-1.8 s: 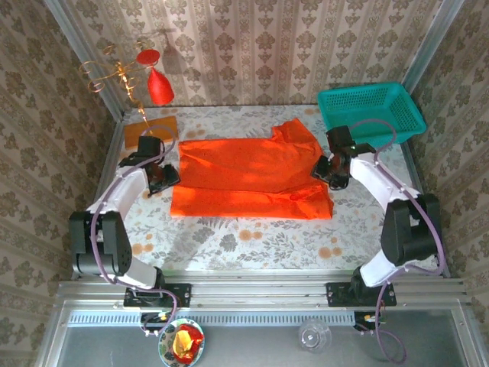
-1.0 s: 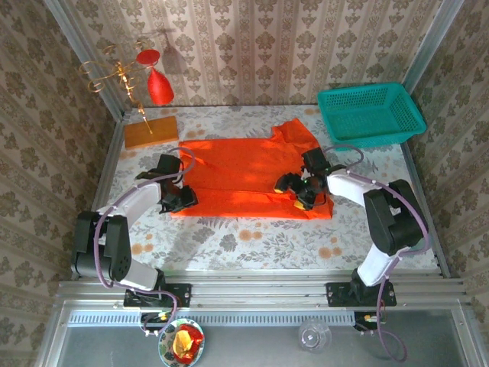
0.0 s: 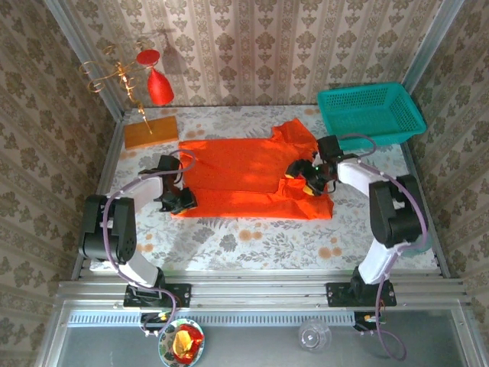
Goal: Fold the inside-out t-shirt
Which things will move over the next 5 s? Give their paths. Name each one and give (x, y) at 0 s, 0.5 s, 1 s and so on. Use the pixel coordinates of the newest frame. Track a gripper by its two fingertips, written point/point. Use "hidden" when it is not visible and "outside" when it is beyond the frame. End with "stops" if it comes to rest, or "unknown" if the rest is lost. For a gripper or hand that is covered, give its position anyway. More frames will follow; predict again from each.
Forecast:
orange t-shirt: (255, 176) (255, 175) (254, 172) (254, 171) (254, 171) (256, 178) (258, 186) (258, 189) (258, 199) (257, 205) (257, 205)
robot's left gripper: (187, 209)/(194, 206) (185, 209)/(192, 206) (184, 208)/(191, 205) (183, 206)/(188, 204) (183, 207)/(185, 206) (182, 215)/(184, 214) (180, 208)/(183, 206) (190, 207)/(192, 206) (188, 223)/(190, 222) (174, 178)/(183, 175) (177, 176)/(184, 174)
robot's right gripper: (288, 176)/(303, 189) (287, 157)/(300, 170) (266, 175)/(279, 187) (279, 169)/(293, 180) (300, 189)/(315, 201) (311, 198)/(324, 213) (313, 197)/(328, 211) (303, 201)/(318, 214) (306, 219)/(321, 232) (304, 179)/(320, 186) (298, 160)/(313, 164)

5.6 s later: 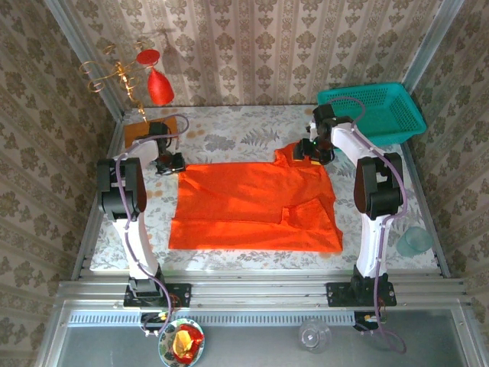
orange t-shirt: (256, 203) (256, 203) (255, 203) (255, 203) (255, 203) (252, 192) (251, 205) (251, 211) stops
robot's left gripper: (179, 171)/(183, 170) (182, 169)/(182, 169) (181, 169)/(181, 169) (181, 169)/(181, 169) (180, 168)/(181, 168) (176, 160)/(176, 160) (169, 178)/(169, 178) (163, 202)/(171, 198) (168, 192)/(178, 188) (174, 211)/(183, 207) (169, 177)/(179, 174)
robot's right gripper: (297, 159)/(312, 162) (296, 147)/(311, 149) (296, 140)/(307, 141) (299, 141)/(303, 141) (301, 139)/(302, 139) (310, 129)/(311, 129) (322, 176)/(322, 176) (323, 210)/(329, 212) (301, 200)/(310, 201) (294, 210)/(303, 212) (304, 194)/(314, 197)

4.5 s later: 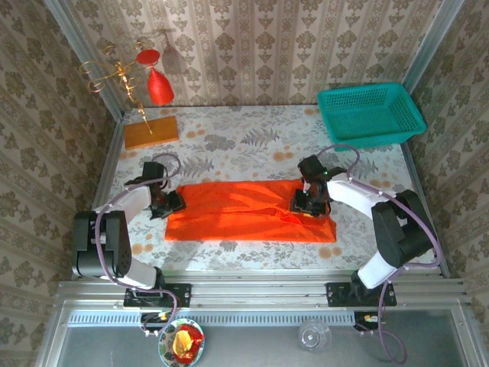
robot's left gripper: (174, 211)/(183, 207) (169, 177)/(179, 174) (176, 188)/(179, 187) (167, 186)/(167, 185) (167, 179)/(172, 178) (186, 211)/(187, 211) (184, 211)/(185, 211) stops
robot's right gripper: (294, 211)/(304, 213) (304, 194)/(314, 197) (302, 186)/(313, 188) (308, 189)/(319, 191) (313, 189)/(325, 191) (310, 219)/(320, 221) (323, 225)/(323, 225) (287, 202)/(292, 202) (279, 218)/(284, 218) (315, 204)/(327, 206) (316, 215)/(330, 217)

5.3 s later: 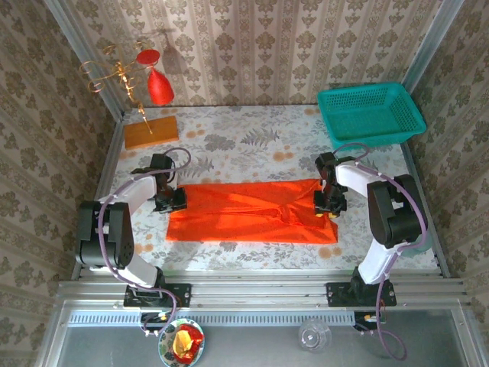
orange t-shirt: (252, 212) (258, 211) (263, 211) (258, 212) (247, 213) (243, 214) (243, 213) (243, 212) (241, 212) (237, 212) (235, 211)
robot's left gripper: (181, 208)/(184, 208) (182, 207)/(184, 206) (190, 215)/(191, 215) (198, 217)/(198, 217) (198, 217)/(198, 217) (198, 217)/(198, 217) (195, 205)/(200, 204) (229, 211)/(239, 212) (218, 210)/(218, 210) (195, 236)/(203, 235) (198, 230)/(207, 228)
robot's right gripper: (320, 216)/(328, 216) (336, 211)/(336, 211) (336, 199)/(336, 199) (274, 202)/(274, 202) (235, 210)/(236, 210) (225, 213)/(225, 213) (217, 205)/(227, 205) (270, 216)/(281, 218) (277, 225)/(287, 227) (279, 226)/(289, 228) (267, 231)/(278, 232)

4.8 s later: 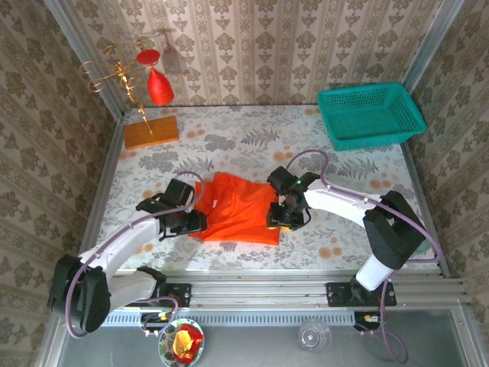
orange t-shirt: (235, 211) (235, 211) (234, 210) (229, 209) (224, 208) (227, 209) (249, 217) stops
robot's left gripper: (193, 227)/(204, 225) (204, 232)/(211, 230) (209, 217)/(209, 217) (193, 216)/(194, 216) (189, 210)/(189, 210) (191, 219)/(194, 219) (194, 229)/(200, 228) (210, 186)/(221, 183) (226, 189)/(236, 185) (229, 183)/(230, 183) (218, 198)/(219, 198)
robot's right gripper: (272, 227)/(282, 229) (273, 237)/(283, 238) (272, 239)/(282, 241) (264, 235)/(274, 237) (245, 239)/(256, 241) (256, 233)/(267, 236) (283, 236)/(294, 240) (287, 206)/(299, 209) (285, 198)/(295, 202) (288, 200)/(289, 200) (287, 200)/(288, 200)

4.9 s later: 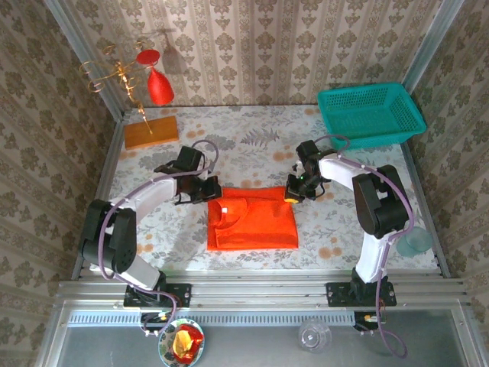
orange t-shirt: (251, 219) (244, 219) (244, 219) (245, 219) (245, 218) (244, 215) (242, 213) (243, 215) (244, 219) (246, 222) (246, 222)
robot's left gripper: (220, 195)/(220, 195) (212, 203)/(217, 202) (215, 208)/(222, 207) (214, 224)/(217, 224) (211, 224)/(212, 224) (207, 223)/(207, 223) (220, 187)/(222, 187) (209, 166)/(219, 166) (193, 181)/(204, 180) (199, 199)/(210, 196) (207, 188)/(218, 188)
robot's right gripper: (288, 200)/(288, 200) (288, 197)/(295, 199) (280, 208)/(290, 210) (280, 214)/(289, 216) (285, 216)/(286, 216) (284, 221)/(285, 221) (264, 250)/(269, 251) (262, 224)/(271, 225) (263, 226)/(271, 227) (260, 236)/(268, 238) (270, 213)/(278, 216)

